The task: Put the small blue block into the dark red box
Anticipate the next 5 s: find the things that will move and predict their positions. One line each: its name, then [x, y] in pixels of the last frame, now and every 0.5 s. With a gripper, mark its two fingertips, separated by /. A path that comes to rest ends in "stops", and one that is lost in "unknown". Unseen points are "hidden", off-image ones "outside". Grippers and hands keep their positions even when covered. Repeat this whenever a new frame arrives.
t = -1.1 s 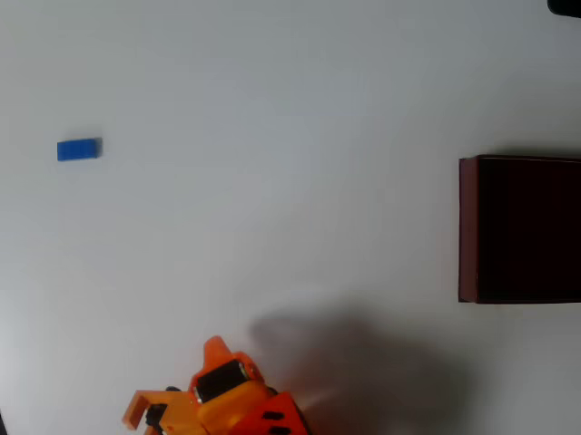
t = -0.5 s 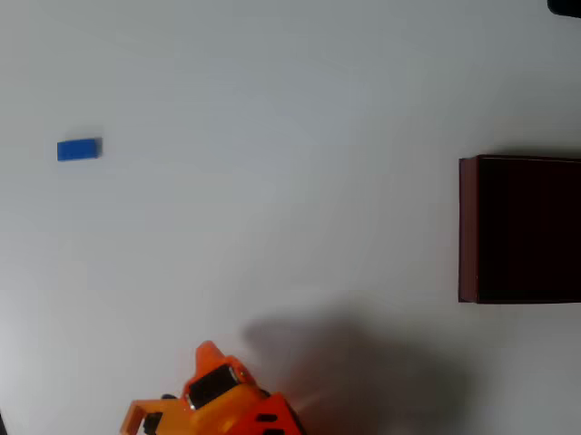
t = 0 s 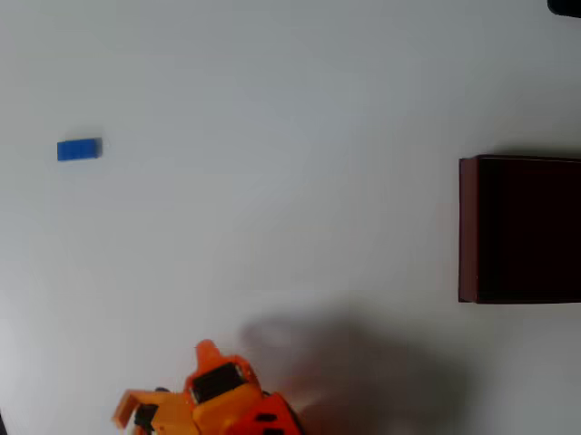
gripper: [209, 348]/[209, 348] [181, 352]/[180, 333] [129, 317]/[128, 287] [71, 251]/[69, 221] [47, 213]/[45, 180] [38, 182]/[36, 150] [64, 176]/[64, 145] [54, 158]/[54, 126] [62, 161]/[63, 130] [69, 169]/[70, 138] [79, 162]/[81, 133]

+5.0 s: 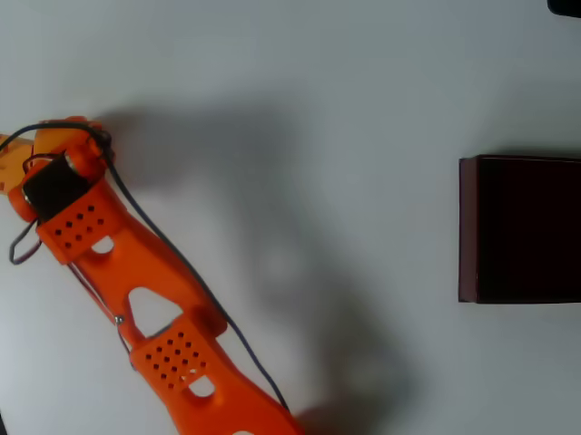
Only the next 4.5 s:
small blue block: hidden hidden hidden hidden [377, 226] hidden hidden hidden [510, 237] [510, 237]
gripper: [79, 162]/[81, 133] [81, 164]/[82, 150] [89, 167]/[90, 157] [119, 165]/[120, 153] [324, 220]/[330, 208] [505, 250]/[515, 243] [509, 244]/[519, 237] [459, 246]/[477, 227] [247, 289]/[245, 280] [205, 340]/[205, 340]

